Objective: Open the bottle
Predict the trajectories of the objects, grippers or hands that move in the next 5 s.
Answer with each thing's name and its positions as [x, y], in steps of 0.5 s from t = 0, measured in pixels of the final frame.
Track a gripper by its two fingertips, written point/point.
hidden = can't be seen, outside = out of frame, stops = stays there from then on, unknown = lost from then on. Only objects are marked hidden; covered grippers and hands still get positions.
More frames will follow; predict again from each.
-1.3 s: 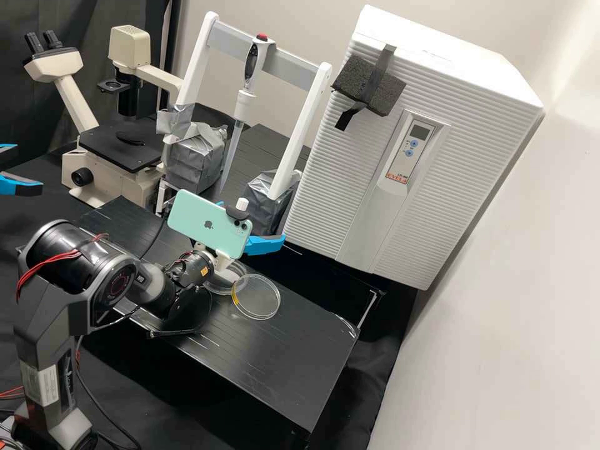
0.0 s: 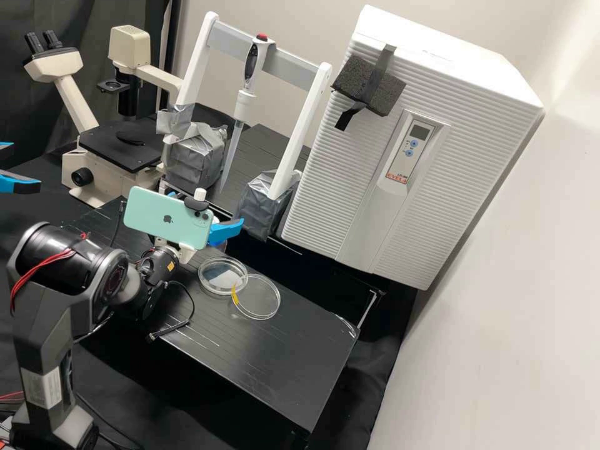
robot's right gripper: [245, 223]/[167, 192] [222, 212]/[202, 204] [228, 217]/[208, 209] [230, 218]/[211, 210] [230, 218]/[211, 210] [230, 218]/[210, 209] [230, 218]/[210, 209] [224, 212]/[204, 204] [226, 203]/[205, 194] [214, 213]/[192, 204] [196, 216]/[173, 207]

